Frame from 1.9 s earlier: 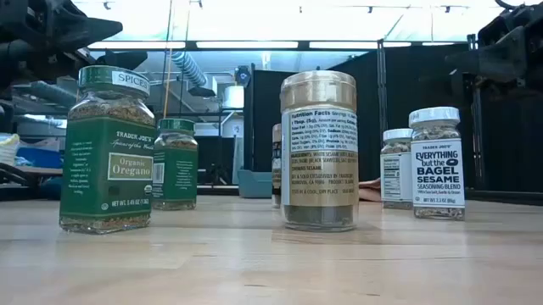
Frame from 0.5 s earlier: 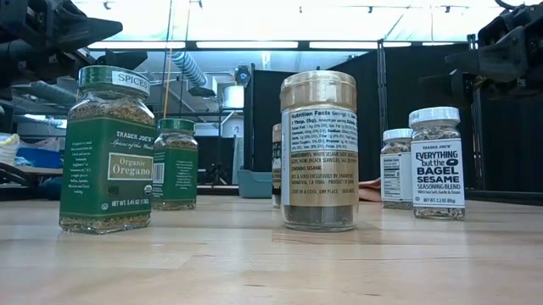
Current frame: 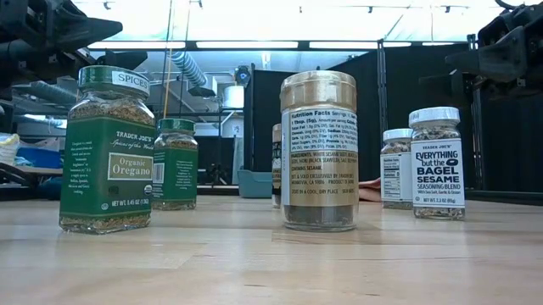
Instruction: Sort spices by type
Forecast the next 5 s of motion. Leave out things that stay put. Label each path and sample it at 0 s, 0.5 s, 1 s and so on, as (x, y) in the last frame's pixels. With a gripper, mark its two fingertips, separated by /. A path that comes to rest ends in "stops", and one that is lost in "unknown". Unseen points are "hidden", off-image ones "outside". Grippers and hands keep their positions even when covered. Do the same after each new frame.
robot's left gripper: (146, 54)/(120, 27) (146, 53)/(122, 26) (139, 20)/outside (141, 25)/outside (142, 31)/outside (140, 34)/outside (141, 35)/outside (144, 42)/(130, 2) outside outside (244, 40)/(242, 12)
robot's right gripper: (443, 70)/(417, 90) (443, 70)/(417, 90) (443, 70)/(417, 90) (443, 70)/(417, 90) (434, 70)/(414, 90) (442, 3)/(421, 44) outside/(456, 11) outside outside outside outside

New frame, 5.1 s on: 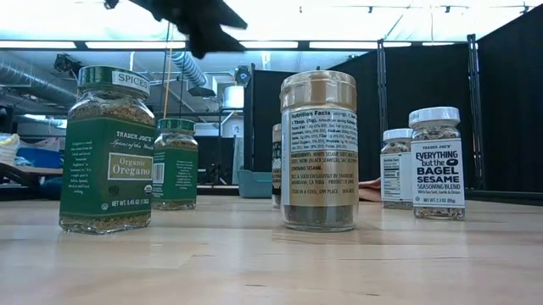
gold-lidded spice jar: (292, 167) (292, 167) (292, 167) (292, 167) (292, 167) (288, 167) (288, 167) (288, 167) hidden (340, 54) hidden
robot's left gripper: (247, 52)/(249, 30) (284, 70)/(288, 51) (298, 111)/(304, 99) (297, 126)/(304, 117) (297, 129)/(304, 121) (295, 139)/(304, 134) (293, 141)/(301, 138) (292, 141)/(301, 137) (307, 118)/(319, 109) (331, 59)/(345, 45) outside

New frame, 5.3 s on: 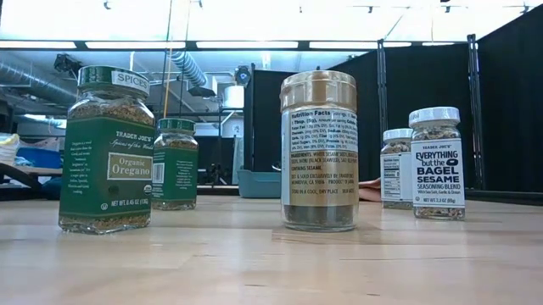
gold-lidded spice jar: hidden hidden (304, 33) (276, 111) (254, 159) (258, 167) (262, 167) stops
robot's left gripper: outside outside (301, 26)/(307, 5) (277, 97)/(287, 85) (258, 133)/(268, 128) (261, 145)/(273, 141) (268, 139)/(279, 124) (249, 28)/(256, 2) outside (133, 1)/outside (139, 10)/outside
robot's right gripper: outside outside outside outside/(362, 13) (338, 9)/(340, 35) (330, 14)/(334, 40) (330, 14)/(334, 40) (330, 15)/(334, 40) (309, 39)/(315, 57) (264, 68)/(272, 79) (245, 112)/(256, 117)

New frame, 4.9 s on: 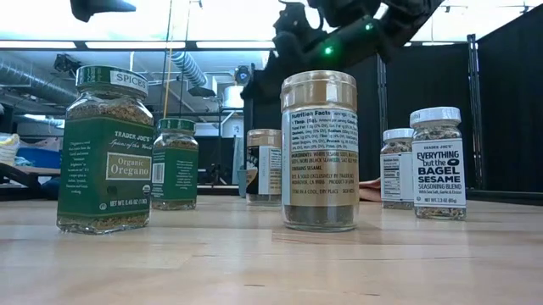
gold-lidded spice jar: (264, 168) (264, 168) (264, 168) (264, 168) (266, 168) (268, 168) (268, 168) (267, 167) (263, 145) (253, 100) (248, 78)
robot's left gripper: (139, 10)/outside (139, 10)/outside (140, 11)/outside (144, 15)/outside (146, 18)/outside (153, 24)/outside (159, 22)/outside (160, 23)/outside (161, 24)/outside (174, 18)/outside (211, 12)/outside
robot's right gripper: (241, 100)/(252, 107) (251, 123)/(263, 127) (255, 139)/(266, 142) (258, 148)/(270, 152) (260, 150)/(273, 155) (263, 152)/(275, 156) (257, 175)/(270, 176) (258, 175)/(270, 176) (254, 149)/(265, 153) (246, 89)/(257, 98) (240, 79)/(251, 90)

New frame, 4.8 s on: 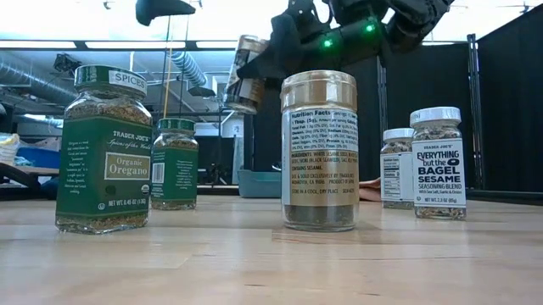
gold-lidded spice jar: (247, 75) (249, 83) (249, 84) stops
robot's left gripper: (198, 12)/outside (225, 16)/outside (249, 31)/(245, 17) (257, 48)/(250, 36) (262, 60)/(255, 52) (258, 62)/(253, 57) (260, 61)/(253, 53) (259, 64)/(253, 57) (260, 64)/(253, 53) (262, 70)/(253, 61) (262, 72)/(254, 64)
robot's right gripper: (240, 77)/(251, 87) (241, 85)/(252, 95) (241, 86)/(253, 96) stops

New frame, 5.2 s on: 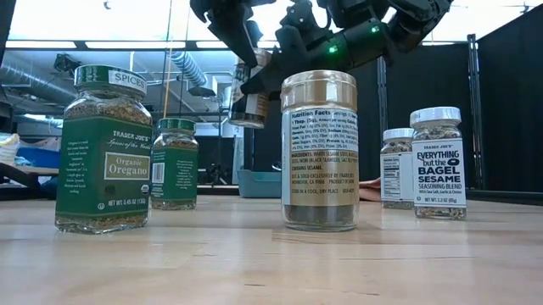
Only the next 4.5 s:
gold-lidded spice jar: (251, 88) (249, 80) (247, 69) (213, 50) (165, 21) (123, 2) hidden hidden hidden hidden
robot's left gripper: (263, 74)/(255, 66) (259, 69)/(252, 60) (252, 57)/(245, 49) (237, 59)/(229, 51) outside outside outside outside outside outside
robot's right gripper: (243, 92)/(253, 100) (241, 87)/(252, 97) (240, 74)/(252, 85) (251, 76)/(264, 89) (269, 60)/(279, 74) stops

